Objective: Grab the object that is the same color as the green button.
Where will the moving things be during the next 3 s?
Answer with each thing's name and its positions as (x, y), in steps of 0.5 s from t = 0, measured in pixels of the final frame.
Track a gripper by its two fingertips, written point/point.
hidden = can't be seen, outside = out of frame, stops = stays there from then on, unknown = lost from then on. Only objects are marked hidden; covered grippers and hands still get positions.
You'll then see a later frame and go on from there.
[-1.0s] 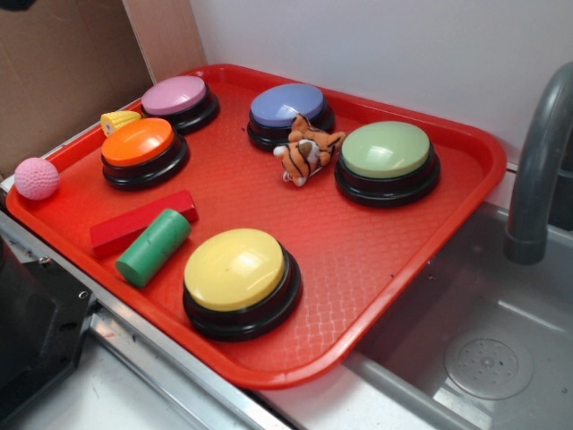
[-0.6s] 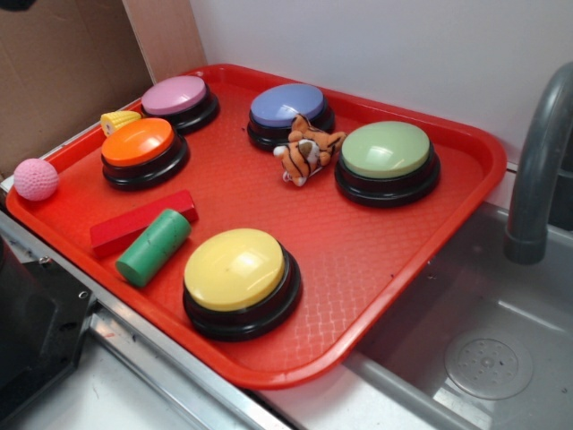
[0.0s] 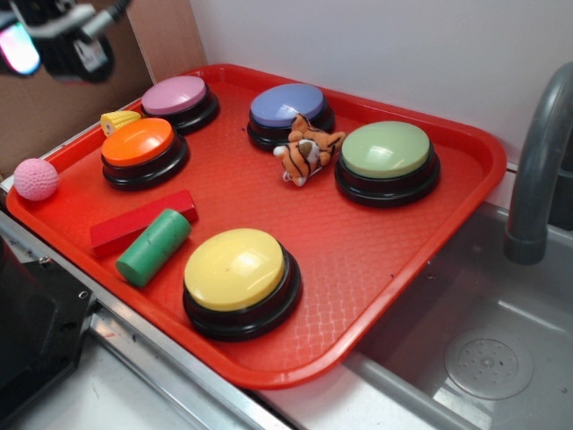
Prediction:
green cylinder: (153, 247) (153, 247) (153, 247) (153, 248) (155, 249) (157, 235) (159, 163)
robot's right gripper: (41, 83)/(98, 85) (79, 184)/(151, 178) (96, 218)/(170, 205) (123, 253)/(191, 234) (144, 260)/(209, 241) (153, 258)/(207, 245) (154, 180)/(209, 177)

